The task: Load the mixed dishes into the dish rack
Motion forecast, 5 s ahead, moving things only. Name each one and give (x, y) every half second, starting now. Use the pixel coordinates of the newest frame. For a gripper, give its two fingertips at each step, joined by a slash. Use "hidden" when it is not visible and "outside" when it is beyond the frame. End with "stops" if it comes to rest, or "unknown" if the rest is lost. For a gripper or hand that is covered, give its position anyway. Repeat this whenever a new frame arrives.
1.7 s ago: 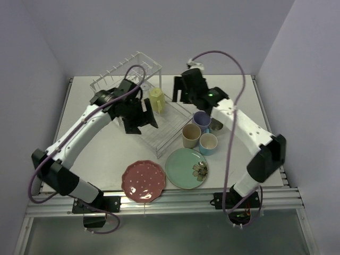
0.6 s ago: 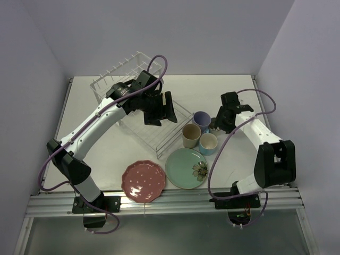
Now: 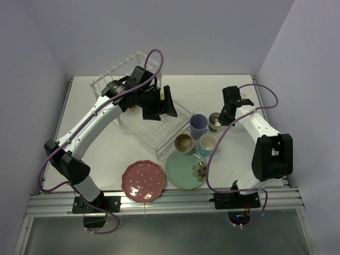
cream cup with brown band: (216, 122) (205, 106) (194, 90) (182, 88) (175, 85) (172, 87) (168, 91) (162, 95) (160, 105) (164, 113) (166, 115)
robot's left gripper: (161, 119)/(176, 115) (166, 110)/(181, 105) (167, 97)/(177, 95) (166, 96)/(174, 95) (167, 94)/(174, 93) (162, 90)/(166, 88) (163, 89)/(165, 87) (158, 88)/(165, 83) (150, 105)/(162, 100) (157, 114)/(170, 110) (160, 113)/(172, 110)
robot's right gripper: (223, 124)/(223, 124) (228, 97)/(228, 97) (201, 95)/(201, 95) (189, 91)/(189, 91) (178, 91)/(178, 91) (177, 95)/(177, 95) (174, 96)/(174, 96) (183, 82)/(187, 94) (205, 109)/(218, 116) (212, 116)/(227, 121) (206, 122)/(219, 125)

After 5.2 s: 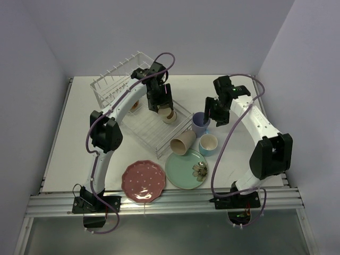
purple tumbler: (200, 124) (200, 124) (200, 122) (206, 106) (201, 94) (187, 91) (185, 83) (184, 76) (179, 75) (174, 75) (171, 76)
robot's left gripper: (160, 112)/(172, 109) (158, 113)/(175, 109) (157, 111)/(174, 106) (158, 102)/(175, 96) (163, 94)/(174, 85) (168, 93)/(175, 85) (166, 86)/(169, 78) (164, 77)/(165, 70) (160, 77)/(165, 71) (164, 84)/(169, 79) (164, 86)/(167, 80)
robot's right gripper: (205, 123)/(217, 126) (203, 125)/(213, 126) (208, 124)/(209, 124) (217, 111)/(218, 111) (208, 101)/(208, 101) (195, 98)/(195, 98) (192, 90)/(192, 91) (190, 84)/(190, 85) (186, 84)/(186, 85) (180, 84)/(180, 85) (178, 86)/(178, 87)

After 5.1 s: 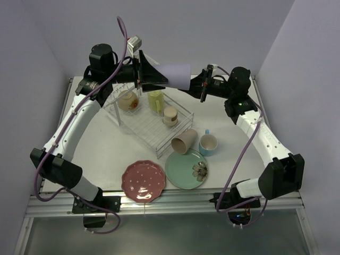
purple tumbler: (171, 76) (170, 79) (169, 83) (168, 82) (167, 82) (168, 80) (163, 80) (148, 101) (144, 117) stops
robot's left gripper: (164, 86)/(167, 79) (162, 83)/(164, 75) (161, 80)/(162, 71) (161, 82)/(161, 72) (160, 82)/(160, 73) (160, 82)/(160, 74) (159, 82)/(161, 75) (136, 101)/(146, 93) (135, 117)/(148, 113) (135, 113)/(149, 111) (137, 111)/(150, 109)
robot's right gripper: (178, 86)/(178, 87) (177, 88)/(177, 89) (176, 92)/(176, 92) (175, 91)/(174, 91) (175, 90)/(175, 90) (175, 88)/(175, 89) (176, 81)/(175, 98) (195, 95)/(206, 107) (199, 118)/(216, 123) (197, 126)/(217, 128) (193, 133)/(213, 133)

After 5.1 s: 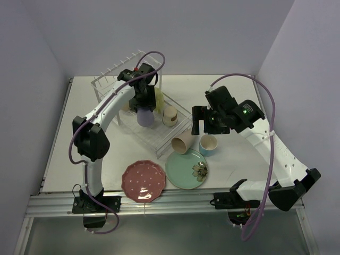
robot's left gripper: (137, 112)/(151, 111) (134, 118)/(153, 116) (136, 116)/(155, 113) (142, 91)/(142, 91) (130, 80)/(130, 80) (128, 86)/(128, 86) (127, 87)/(127, 87) (116, 84)/(130, 73) (121, 81)/(133, 70) (123, 86)/(134, 74) (124, 88)/(134, 76)
robot's right gripper: (193, 133)/(213, 132) (192, 136)/(212, 135) (192, 137)/(211, 135) (193, 137)/(213, 135) (193, 136)/(213, 134) (192, 135)/(211, 133) (190, 136)/(210, 133) (188, 143)/(207, 139) (182, 146)/(200, 140) (182, 144)/(197, 139) (188, 142)/(193, 140)

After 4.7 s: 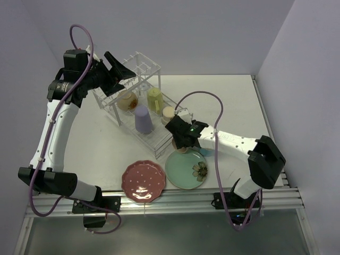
beige tumbler: (184, 141) (186, 139) (187, 137) (183, 115) (171, 114) (166, 111) (165, 105) (164, 97) (159, 100) (150, 120) (148, 119)
robot's left gripper: (124, 86)/(135, 74) (124, 88)/(135, 76) (128, 92)/(138, 80) (149, 103)/(154, 95) (155, 107)/(156, 104) (157, 109)/(155, 108) (157, 107)/(154, 105) (157, 103)/(156, 100) (142, 101)/(152, 96) (140, 122)/(153, 120) (140, 123)/(153, 122)
robot's right gripper: (182, 143)/(195, 139) (193, 140)/(195, 140) (193, 139)/(194, 138) (193, 116)/(194, 116) (178, 123)/(178, 124) (175, 113)/(175, 114) (174, 110)/(174, 111) (173, 106)/(176, 115) (204, 107)/(221, 116) (209, 112)/(227, 119) (210, 114)/(229, 121)

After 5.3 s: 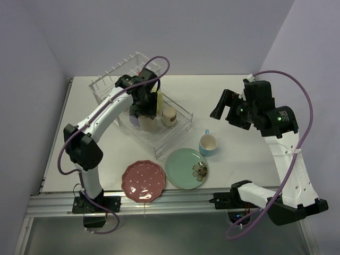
light blue mug: (208, 145) (208, 145) (208, 145) (208, 145) (208, 145) (207, 142) (200, 129) (189, 110) (183, 92) (181, 86) (177, 86)
robot's left gripper: (139, 117)/(152, 118) (137, 115)/(150, 116) (138, 116)/(151, 117) (136, 115)/(153, 116) (139, 112)/(157, 113) (139, 105)/(157, 102) (148, 106)/(166, 102) (162, 104)/(168, 88) (166, 100)/(168, 82) (169, 96)/(167, 75) (170, 96)/(168, 75)
robot's right gripper: (212, 115)/(231, 122) (212, 115)/(232, 121) (211, 130)/(230, 135) (210, 137)/(229, 142) (213, 140)/(231, 147) (210, 141)/(221, 145) (216, 141)/(216, 141) (198, 113)/(199, 113) (191, 94)/(191, 94) (185, 91)/(185, 92) (181, 91)/(181, 92)

